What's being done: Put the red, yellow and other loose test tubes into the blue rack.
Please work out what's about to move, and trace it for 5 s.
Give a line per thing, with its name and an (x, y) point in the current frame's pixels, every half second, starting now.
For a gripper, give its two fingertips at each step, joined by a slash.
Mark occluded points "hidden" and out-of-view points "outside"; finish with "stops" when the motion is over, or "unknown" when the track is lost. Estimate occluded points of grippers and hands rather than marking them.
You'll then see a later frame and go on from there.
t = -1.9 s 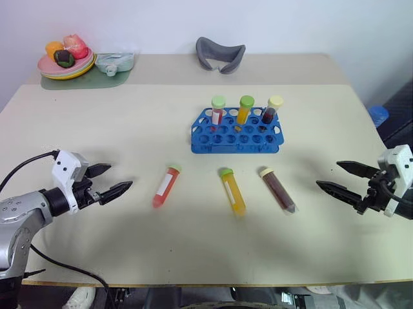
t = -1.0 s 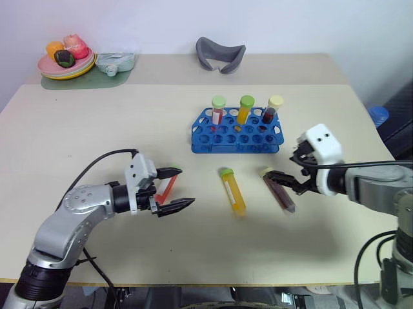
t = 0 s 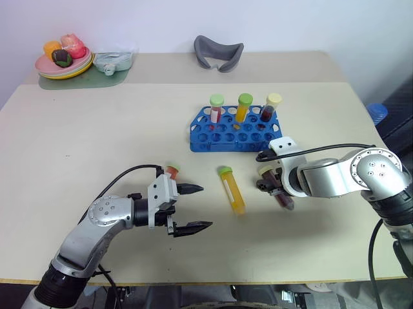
dark brown test tube with cream cap: (277, 189) (271, 162) (270, 133) (278, 120) (276, 118) (276, 118) (274, 123) (272, 131) stops
left gripper: (204, 189)/(213, 223) (201, 185)/(211, 218) (199, 177)/(212, 208) (205, 166)/(219, 194) (204, 163)/(220, 190) (203, 163)/(219, 190) (203, 163)/(219, 191) (203, 162)/(218, 190) (181, 151)/(196, 175) (174, 158)/(187, 183) (176, 160)/(190, 185)
right gripper: (259, 186)/(281, 174) (258, 157)/(276, 147) (260, 125)/(276, 120) (270, 108)/(289, 108) (269, 106)/(287, 106) (269, 107)/(287, 107) (268, 111)/(286, 112) (268, 103)/(303, 100) (251, 162)/(275, 141) (217, 174)/(237, 149) (221, 179)/(240, 163)

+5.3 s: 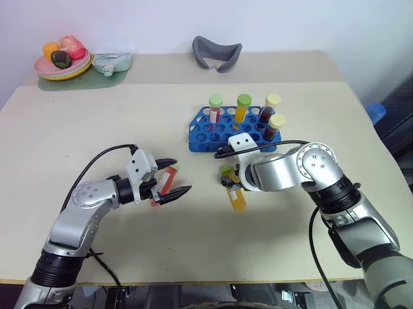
yellow test tube with green cap: (234, 189) (246, 184) (247, 185) (244, 155) (239, 119) (237, 106) (239, 117) (239, 118) (241, 127) stops
left gripper: (177, 161)/(192, 186) (176, 164)/(190, 190) (174, 166)/(187, 191) (175, 163)/(189, 188) (177, 159)/(192, 184) (178, 154)/(194, 179) (177, 152)/(194, 175) (176, 152)/(193, 175) (176, 152)/(192, 175) (167, 139)/(186, 163) (157, 162)/(174, 176)
right gripper: (223, 182)/(243, 171) (231, 177)/(245, 170) (235, 182)/(250, 174) (232, 151)/(248, 144) (227, 112)/(246, 106) (226, 97)/(245, 92) (230, 107)/(247, 104) (231, 109)/(248, 107) (225, 108)/(253, 100) (226, 123)/(251, 96) (225, 178)/(239, 143)

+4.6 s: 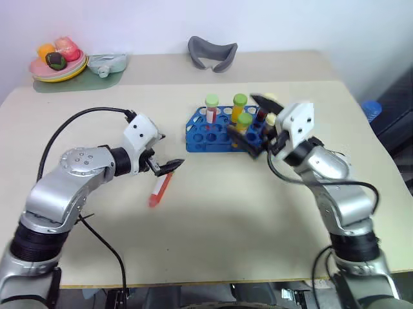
dark brown test tube with cream cap: (268, 130) (268, 130) (272, 131) (272, 131) (272, 131) (272, 131) (272, 131) (272, 131) (273, 131) (275, 132) (277, 133)
red test tube with light green cap: (161, 185) (163, 184) (159, 181) (152, 180) (148, 178) (149, 179) (147, 178) (145, 175) (137, 114) (164, 91) (217, 120)
left gripper: (165, 136)/(185, 160) (155, 169)/(172, 180) (157, 173)/(172, 178) (150, 169)/(161, 174) (142, 171)/(159, 180) (142, 172)/(159, 181) (140, 173)/(153, 181) (139, 173)/(150, 179) (130, 113)/(145, 114) (156, 90)/(173, 91) (210, 118)/(226, 124)
right gripper: (226, 127)/(250, 95) (225, 191)/(237, 155) (219, 191)/(232, 156) (217, 189)/(230, 154) (217, 189)/(230, 154) (216, 189)/(229, 154) (215, 189)/(228, 155) (214, 190)/(227, 155) (228, 184)/(245, 156) (241, 174)/(262, 153) (249, 165)/(273, 149)

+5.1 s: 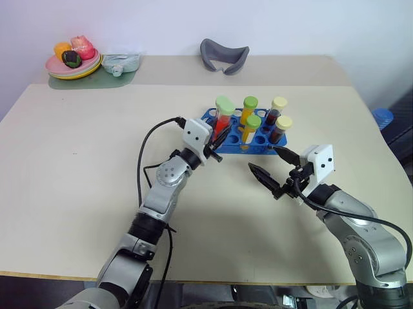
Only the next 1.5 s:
left gripper: (214, 120)/(231, 125) (217, 118)/(233, 124) (212, 115)/(230, 124) (190, 109)/(216, 127)
right gripper: (248, 163)/(272, 147) (248, 165)/(273, 149) (250, 166)/(274, 149) (257, 167)/(281, 147)

